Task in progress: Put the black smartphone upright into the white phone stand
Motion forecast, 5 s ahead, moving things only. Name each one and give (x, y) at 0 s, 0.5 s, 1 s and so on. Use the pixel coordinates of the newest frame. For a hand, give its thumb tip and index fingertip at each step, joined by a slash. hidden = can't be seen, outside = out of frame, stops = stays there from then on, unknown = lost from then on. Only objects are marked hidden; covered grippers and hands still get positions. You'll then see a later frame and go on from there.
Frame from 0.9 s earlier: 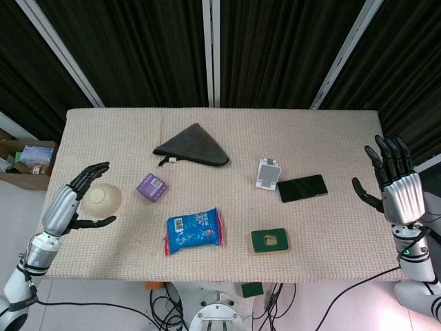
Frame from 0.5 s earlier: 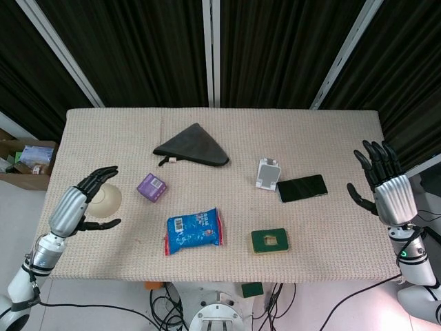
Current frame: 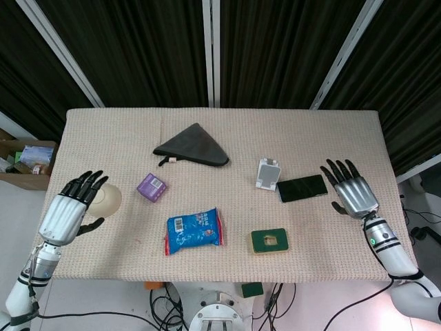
black smartphone: (302, 188) (302, 188) (302, 188) (302, 188) (302, 189) (298, 189) (295, 187) (300, 186) (305, 187) (291, 176) (271, 163)
left robot hand: (104, 219)/(108, 177) (101, 222)/(104, 179) (103, 222)/(107, 180) (104, 222)/(108, 180) (104, 221)/(107, 179) (105, 222)/(108, 180) (105, 223)/(109, 180) (105, 224)/(108, 181) (106, 224)/(110, 182) (106, 224)/(108, 181) (99, 223)/(99, 181)
right robot hand: (332, 203)/(321, 167) (315, 202)/(298, 171) (313, 202)/(299, 170) (311, 202)/(299, 172) (309, 201)/(300, 176) (306, 199)/(298, 175) (303, 197)/(295, 174) (309, 197)/(300, 173) (316, 196)/(302, 174) (304, 181)/(284, 160) (287, 165)/(259, 145)

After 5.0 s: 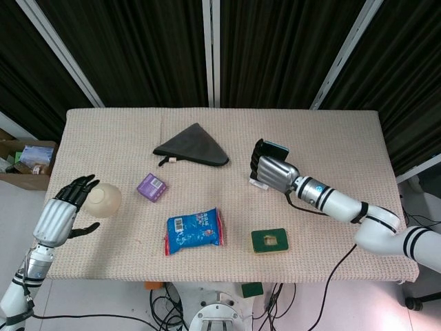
left robot hand: (99, 223)/(99, 181) (99, 225)/(99, 181) (100, 225)/(101, 182) (100, 223)/(102, 182) (98, 223)/(100, 182) (98, 223)/(100, 183) (99, 225)/(102, 183) (99, 225)/(102, 184) (99, 225)/(102, 184) (97, 225)/(100, 184) (89, 225)/(90, 183)
right robot hand: (287, 165)/(259, 145) (284, 163)/(258, 142) (289, 168)/(263, 147) (285, 170)/(260, 151) (283, 172)/(257, 152) (282, 171)/(257, 151) (282, 171)/(259, 150) (284, 170)/(260, 146) (285, 169)/(252, 144) (298, 170)/(268, 142) (347, 171)/(336, 136)

